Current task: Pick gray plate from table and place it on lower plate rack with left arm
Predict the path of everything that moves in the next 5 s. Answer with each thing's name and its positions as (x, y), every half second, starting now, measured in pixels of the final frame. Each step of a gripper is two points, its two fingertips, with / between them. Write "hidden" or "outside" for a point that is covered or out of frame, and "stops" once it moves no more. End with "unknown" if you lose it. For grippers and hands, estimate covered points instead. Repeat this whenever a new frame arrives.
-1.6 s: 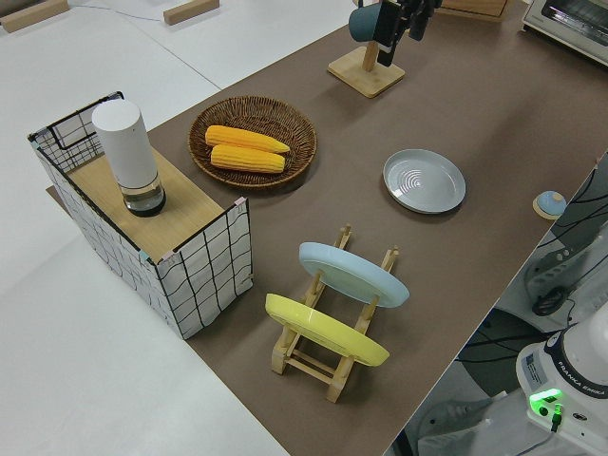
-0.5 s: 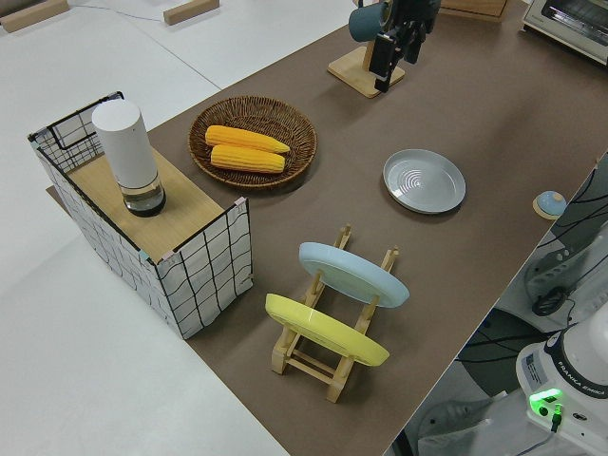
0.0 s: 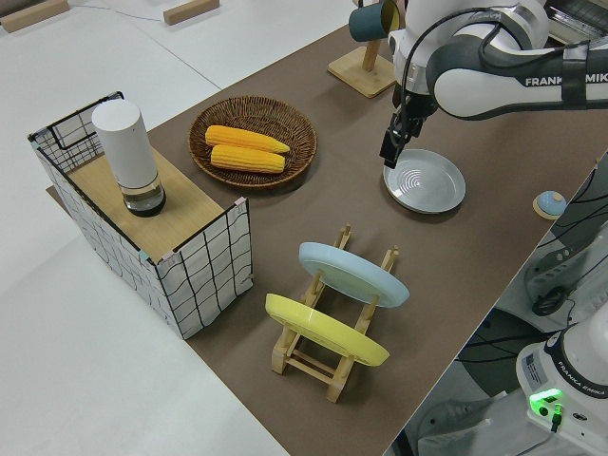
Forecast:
gray plate: (425, 181) (425, 181) (425, 181) (425, 181) (423, 179) (422, 178) (421, 173) (421, 166) (427, 149) (423, 142) (420, 134)
black robot gripper: (389, 166)/(413, 136) (391, 182)/(414, 153) (394, 199)/(415, 171) (397, 213)/(416, 188) (403, 206)/(409, 198) (404, 205)/(408, 198) (404, 199)/(408, 193) (406, 189)/(408, 183) (411, 168)/(413, 162) (407, 155)/(410, 149) (403, 142)/(407, 135)

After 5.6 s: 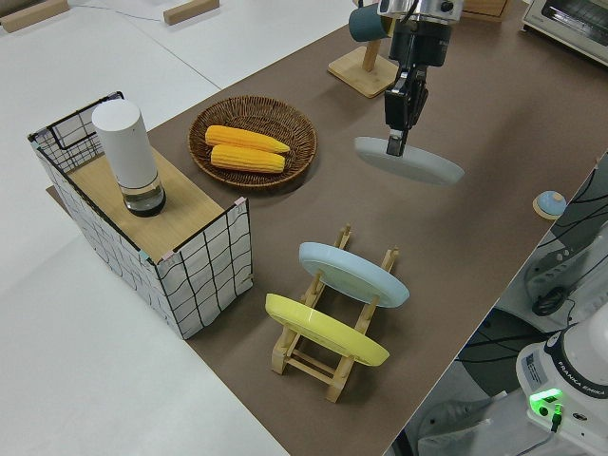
gray plate: (409, 161) (400, 176) (391, 191) (383, 209) (377, 224) (375, 231) stops
black robot gripper: (393, 155)/(398, 149) (388, 164)/(393, 159) (383, 174)/(387, 169) (380, 190)/(383, 185) (379, 206)/(382, 202) (378, 211)/(382, 206) (375, 193)/(380, 195) (375, 163)/(385, 167) (384, 134)/(402, 124) (391, 103)/(415, 81) (385, 66)/(414, 41)

